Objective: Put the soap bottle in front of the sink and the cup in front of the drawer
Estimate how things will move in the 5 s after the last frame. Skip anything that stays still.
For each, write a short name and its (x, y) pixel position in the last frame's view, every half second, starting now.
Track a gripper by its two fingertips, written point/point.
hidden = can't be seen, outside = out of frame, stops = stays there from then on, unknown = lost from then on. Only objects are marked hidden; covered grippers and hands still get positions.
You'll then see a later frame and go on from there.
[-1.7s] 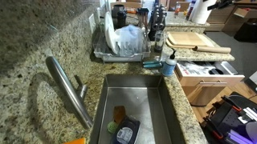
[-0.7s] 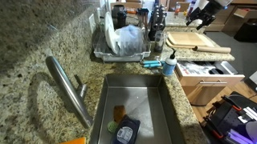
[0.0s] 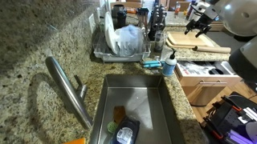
clear blender cup: (159, 42) (159, 42) (159, 42) (159, 42) (159, 42) (160, 42) (161, 42) (163, 43) (165, 43) (180, 33) (203, 23)
gripper: (186, 34)/(196, 37) (183, 30)/(193, 32) (183, 30)/(193, 32) (174, 25)/(183, 25) (170, 27)/(179, 25) (168, 32)/(177, 31) (169, 38)/(178, 36) (170, 39)/(175, 38) (172, 38)/(173, 38) (184, 29)/(185, 29) (214, 18)/(214, 18)

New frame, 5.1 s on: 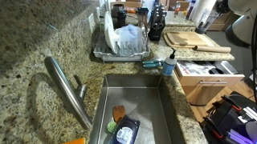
clear blender cup: (206, 22) (207, 25) (215, 26) (220, 35) hidden hidden hidden hidden (205, 42) (203, 42) (205, 44)
gripper: (216, 18)/(216, 18) (216, 21)/(216, 21) (224, 23)/(224, 23) (233, 28)/(233, 28) (242, 26)/(242, 26) (242, 22)/(243, 22) (245, 22)/(245, 22) (226, 33)/(226, 33) (215, 39)/(216, 39) (213, 38)/(213, 38) (217, 40)/(217, 40)

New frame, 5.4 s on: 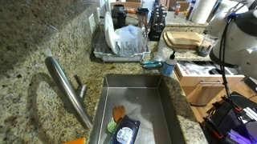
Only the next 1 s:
gripper: (216, 41)/(217, 42) (218, 37)/(227, 39) (242, 14)/outside

